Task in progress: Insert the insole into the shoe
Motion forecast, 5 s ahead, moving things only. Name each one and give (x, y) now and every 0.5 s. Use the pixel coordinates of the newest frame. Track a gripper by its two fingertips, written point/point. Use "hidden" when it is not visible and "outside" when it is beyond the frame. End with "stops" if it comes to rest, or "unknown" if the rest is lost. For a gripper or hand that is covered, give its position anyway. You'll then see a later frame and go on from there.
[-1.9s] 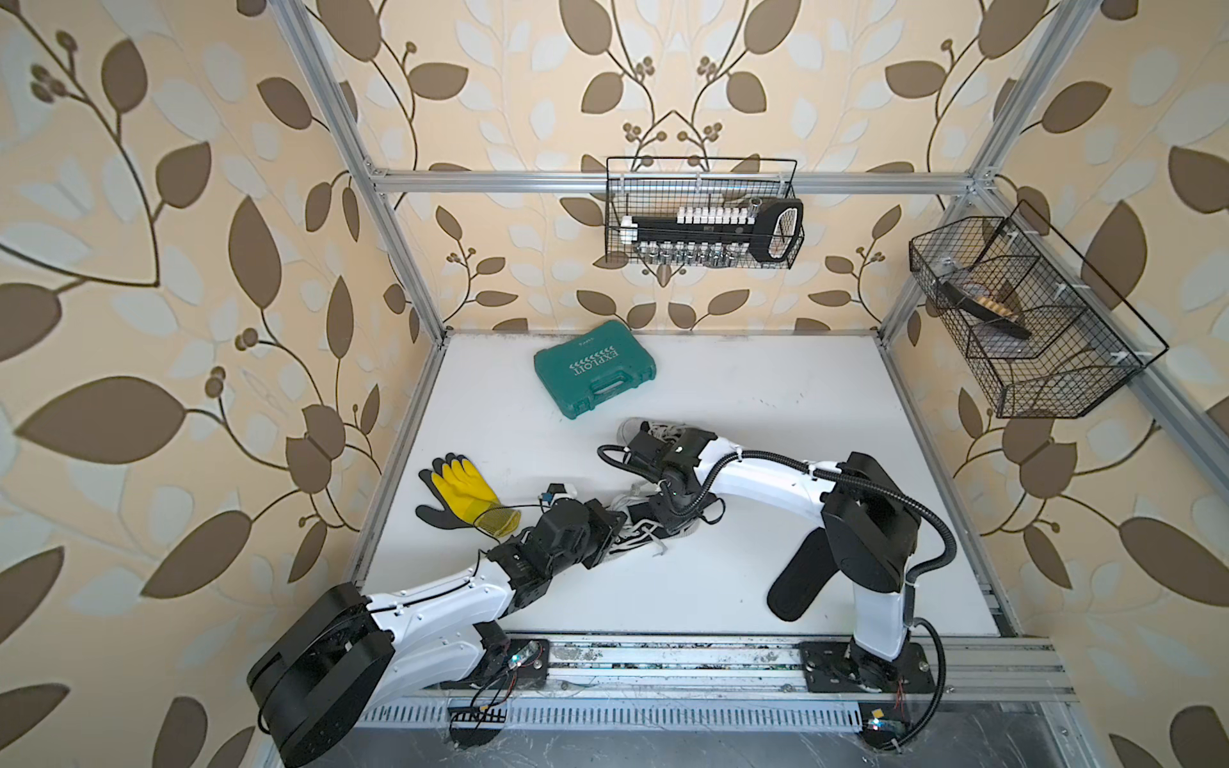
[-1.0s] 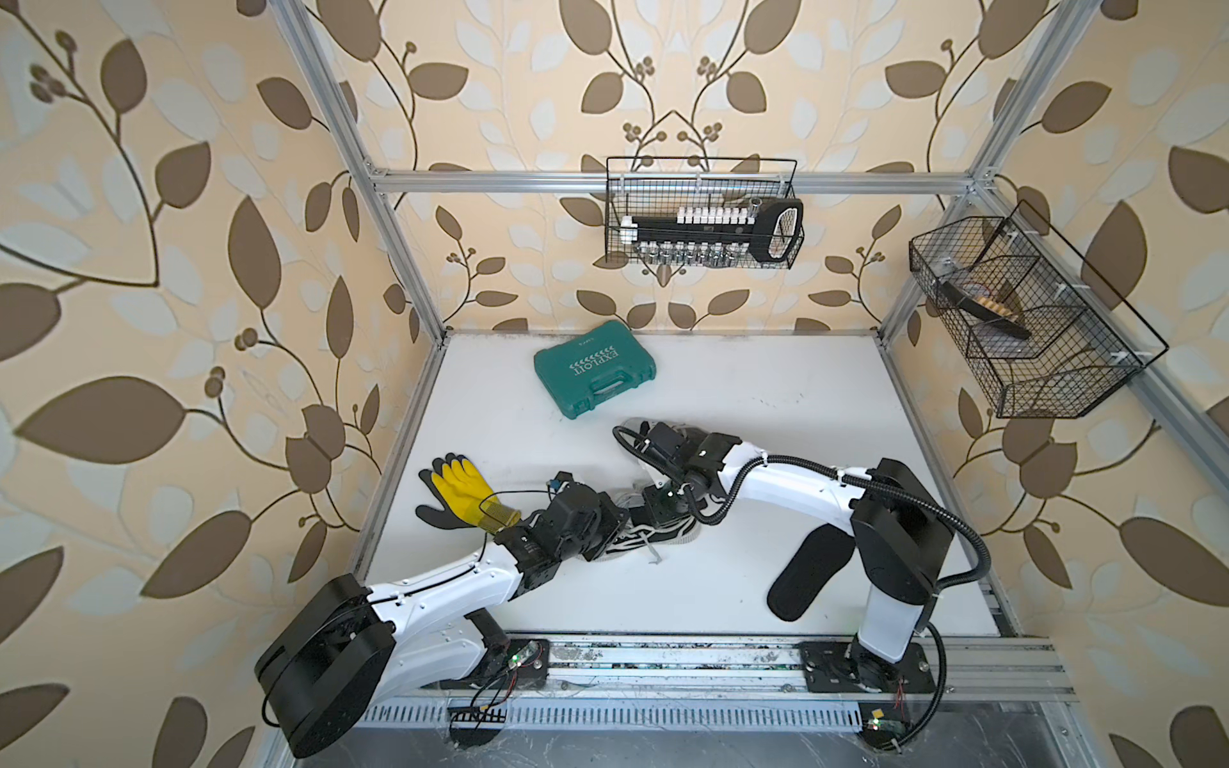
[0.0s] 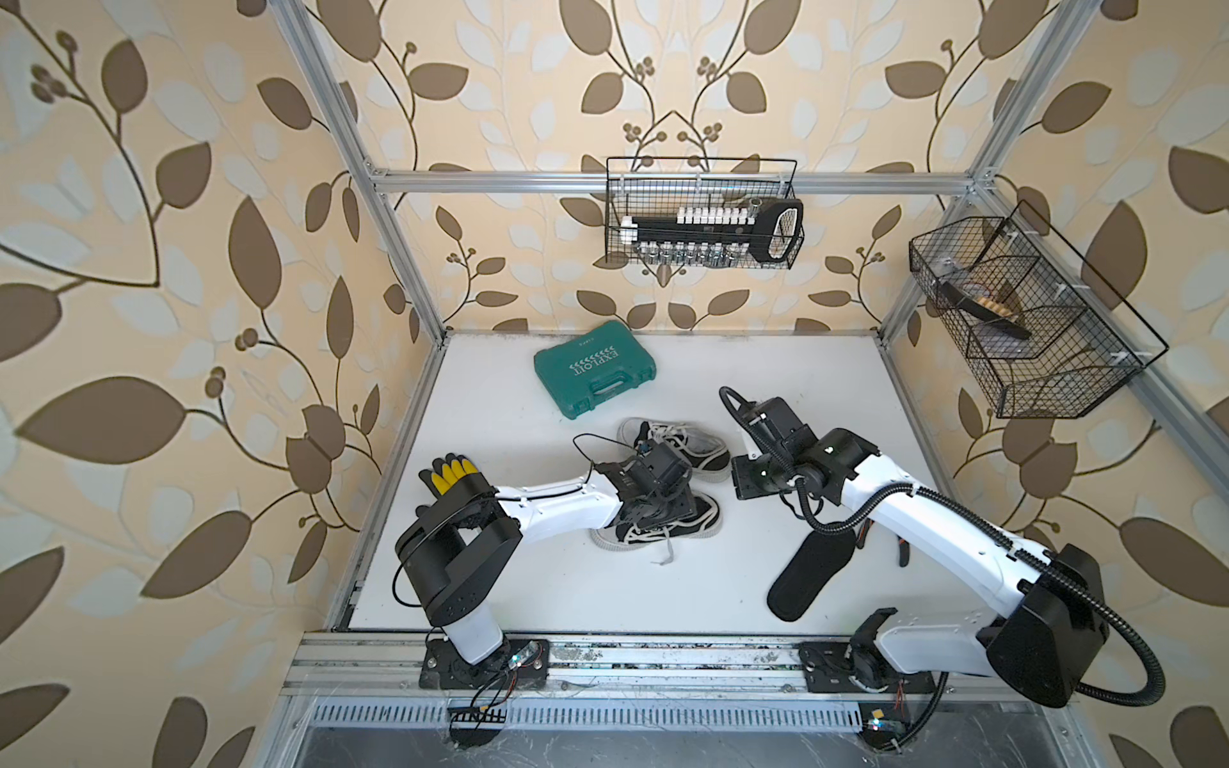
black sneaker with white laces: (655, 520) (656, 520) (657, 520) (654, 526) (674, 497) (710, 455) (751, 447) stops
robot's left gripper: (669, 512)/(694, 504) (621, 481)/(651, 469) (561, 507)/(589, 489) (556, 522)/(584, 503) (559, 519)/(586, 500) (565, 498)/(594, 479) (569, 490)/(599, 471) (569, 490)/(599, 470) (566, 494)/(598, 475) stops
robot's right gripper: (737, 479)/(740, 479) (711, 488)/(726, 473) (660, 512)/(667, 492) (659, 503)/(660, 502) (662, 494)/(663, 493) (747, 431)/(748, 431) (772, 431)/(773, 431) (763, 415)/(792, 416) (703, 430)/(725, 416) (702, 436)/(702, 435) (682, 480)/(683, 480)

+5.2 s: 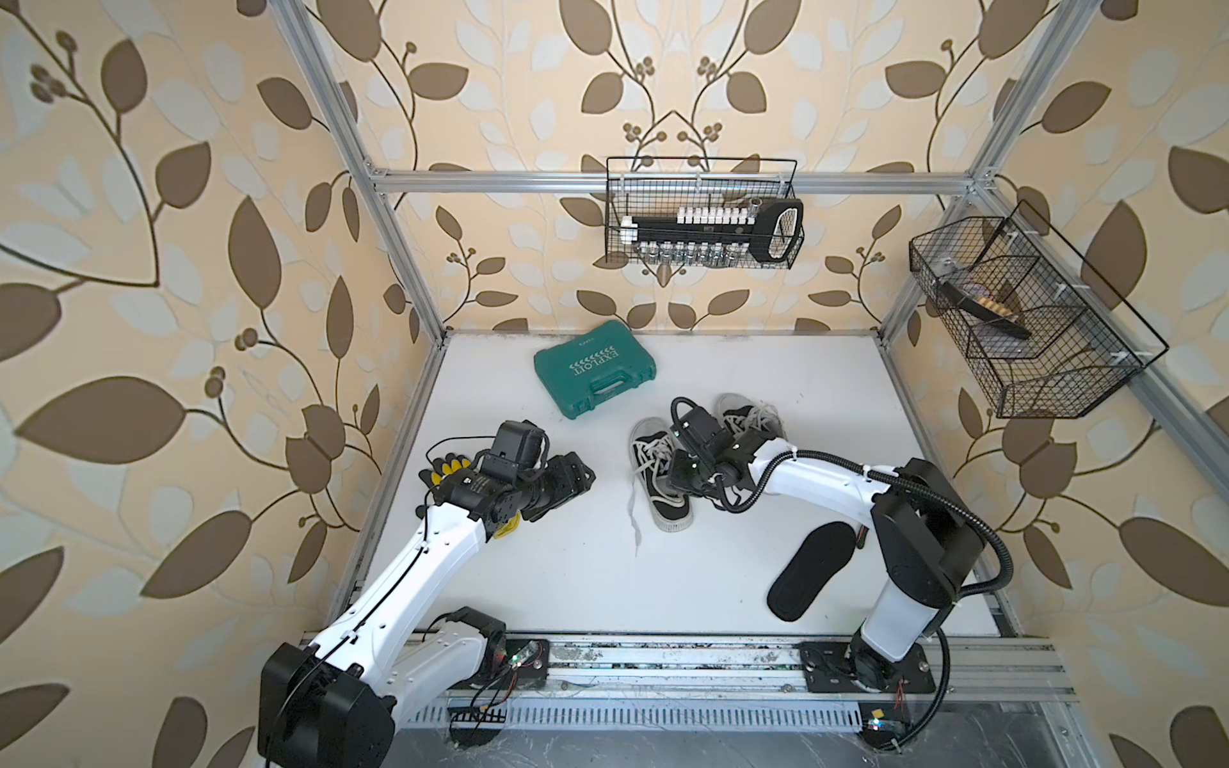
black insole: (810, 570) (810, 570) (810, 570) (810, 570) (810, 570) (810, 570) (809, 570) (806, 568) (803, 557) (799, 543) (771, 515)
robot's left gripper: (560, 496)/(593, 477) (563, 496)/(595, 477) (563, 497)/(596, 477) (563, 497)/(596, 477) (567, 496)/(600, 477) (617, 508)/(653, 499) (678, 527)/(717, 527) (683, 527)/(724, 527) (690, 521)/(731, 521) (692, 511)/(732, 509) (685, 466)/(717, 455)
robot's right gripper: (675, 482)/(677, 483) (672, 455)/(700, 461) (675, 488)/(685, 488) (659, 489)/(674, 492) (758, 492)/(784, 506) (836, 542)/(854, 565) (827, 554)/(840, 573) (822, 553)/(833, 571) (826, 561)/(826, 562) (823, 547)/(824, 548) (794, 475)/(795, 475)

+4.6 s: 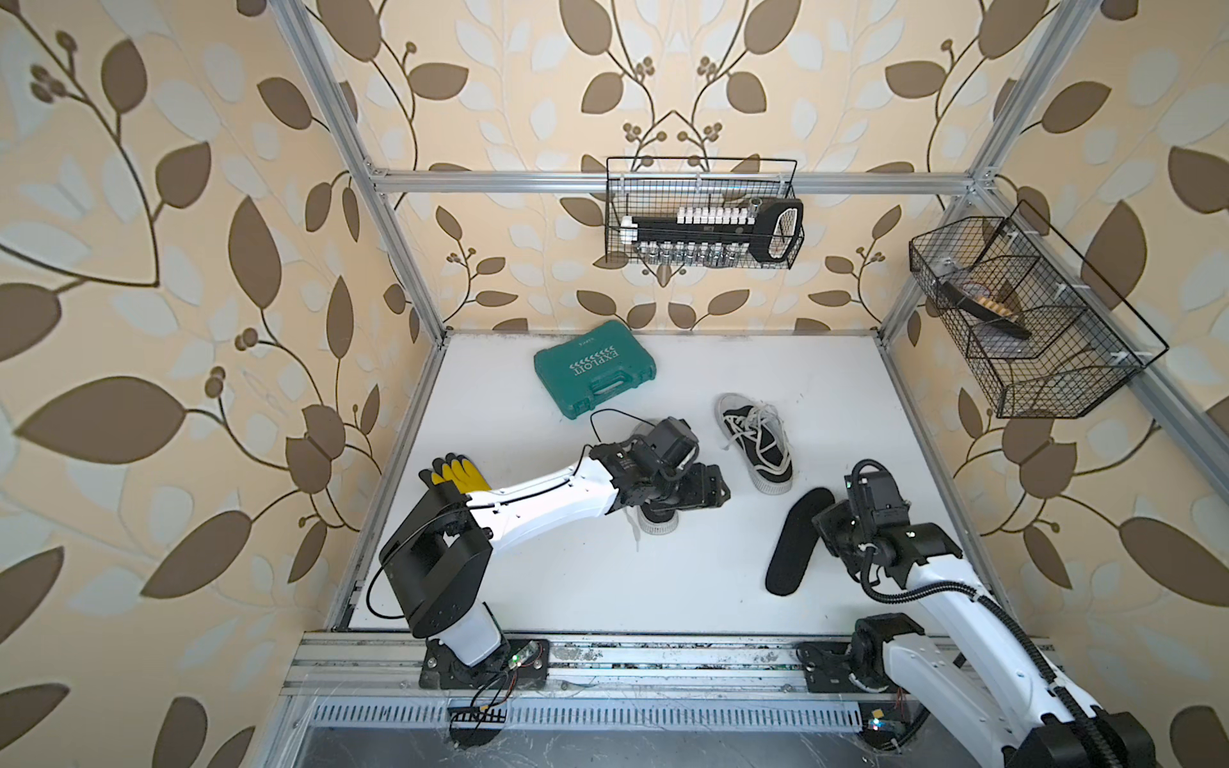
black insole: (799, 540) (764, 509) (729, 478) (703, 470) (676, 462) (664, 461) (662, 464) (658, 466) stops
robot's left gripper: (689, 499)/(727, 494) (687, 459)/(718, 447) (685, 454)/(708, 440) (682, 446)/(690, 441) (670, 431)/(671, 430) (650, 438)/(651, 438) (643, 440)/(644, 439) stops
robot's right gripper: (822, 531)/(822, 532) (782, 468)/(783, 468) (745, 457)/(746, 458) (707, 450)/(708, 450) (678, 443)/(707, 444) (639, 464)/(665, 443) (630, 462)/(659, 441) (630, 462)/(661, 438) (625, 469)/(658, 443) (626, 468)/(658, 445) (630, 465)/(650, 449)

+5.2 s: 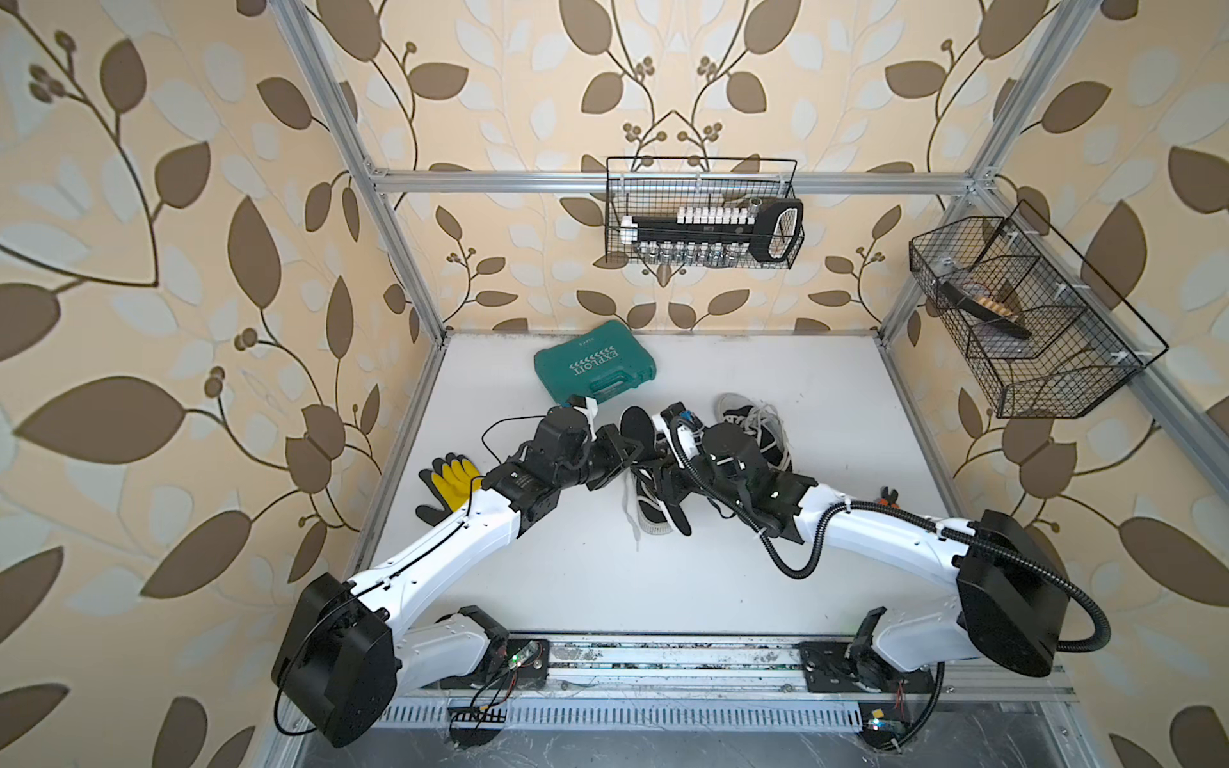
black sneaker with white laces: (655, 474) (655, 474) (655, 474) (655, 474) (655, 474) (656, 476) (659, 483) (664, 490) (669, 492) stops
black insole: (653, 470) (670, 467) (734, 465) (761, 464) (766, 463) (769, 463) (776, 465) (783, 467) (769, 478) (755, 489) (743, 495)
robot's left gripper: (640, 447)/(641, 447) (635, 457)/(652, 443) (635, 441)/(658, 444) (655, 475)/(663, 492) (655, 476)/(660, 491) (655, 469)/(658, 480) (662, 457)/(663, 457) (669, 474)/(669, 474) (681, 477)/(681, 477) stops
robot's right gripper: (633, 466)/(652, 451) (651, 463)/(665, 453) (714, 456)/(728, 451) (742, 456)/(756, 453) (749, 454)/(763, 452) (752, 454)/(766, 452) (755, 460)/(768, 458) (759, 461)/(770, 457) (743, 496)/(751, 490) (733, 496)/(740, 491) (721, 499)/(727, 494)

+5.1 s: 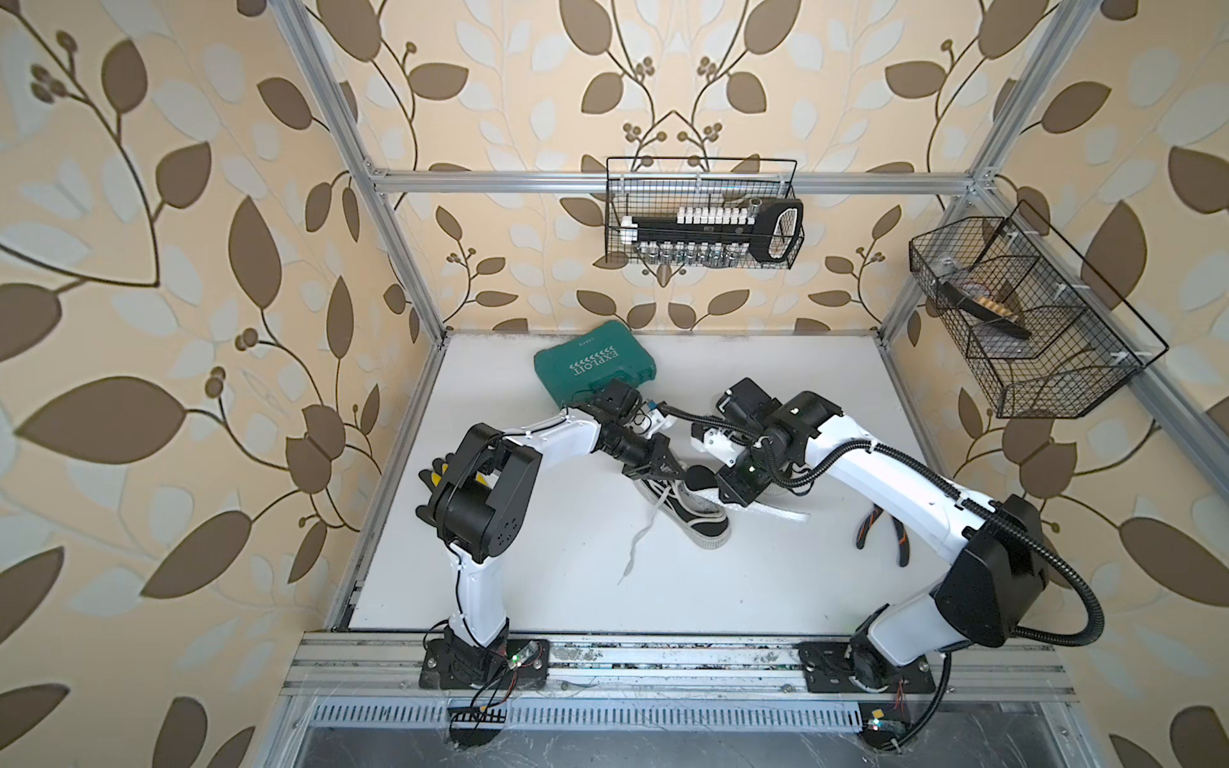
black insole: (741, 495) (732, 505) (720, 497) (709, 492) stops
robot's right gripper: (721, 500)/(727, 495) (718, 512)/(723, 508) (705, 504)/(710, 499) (693, 498)/(698, 495) (694, 503)/(699, 500) (679, 495)/(688, 488) (686, 508)/(718, 485) (699, 533)/(734, 515) (702, 530)/(718, 521) (706, 524)/(713, 519) (705, 510)/(710, 505)

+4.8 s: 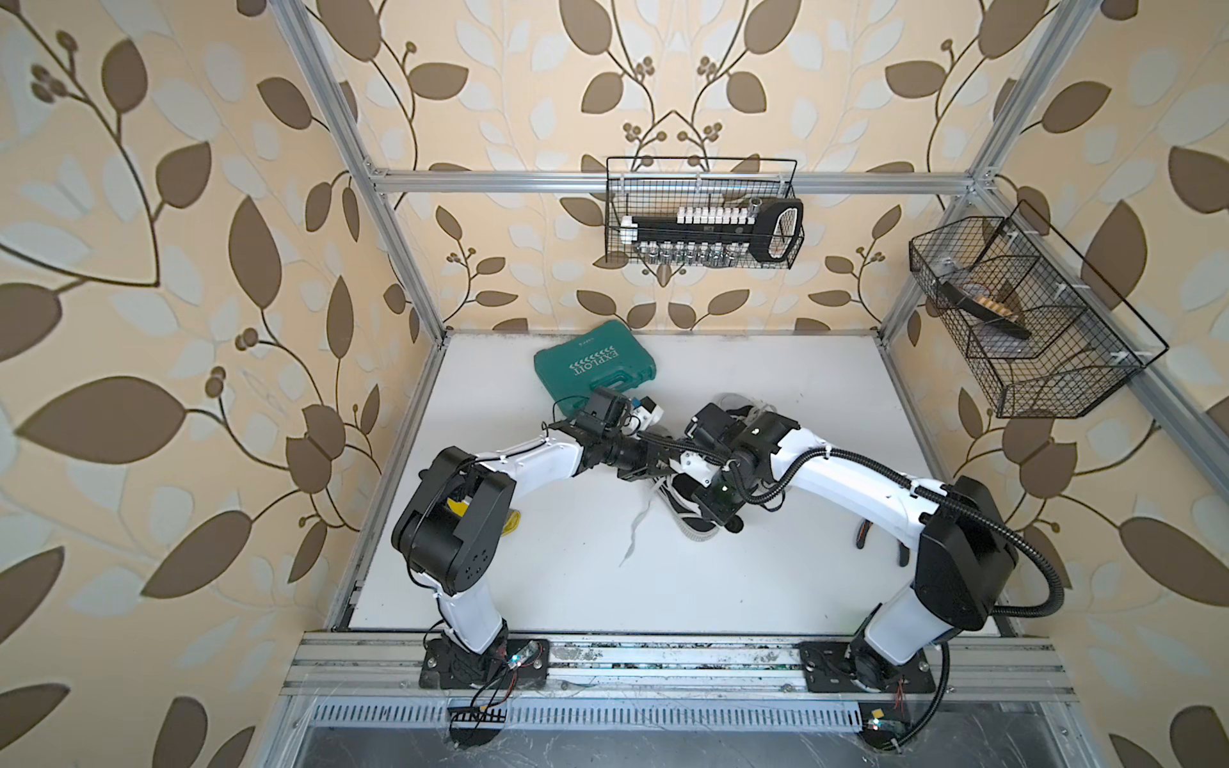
robot's right gripper: (704, 517)/(709, 512) (707, 511)/(711, 507) (703, 501)/(706, 499) (695, 500)/(697, 497) (687, 499)/(702, 484) (701, 505)/(725, 481) (702, 530)/(726, 503) (709, 517)/(721, 504) (707, 504)/(707, 503) (704, 501)/(705, 500) (707, 487)/(732, 460)

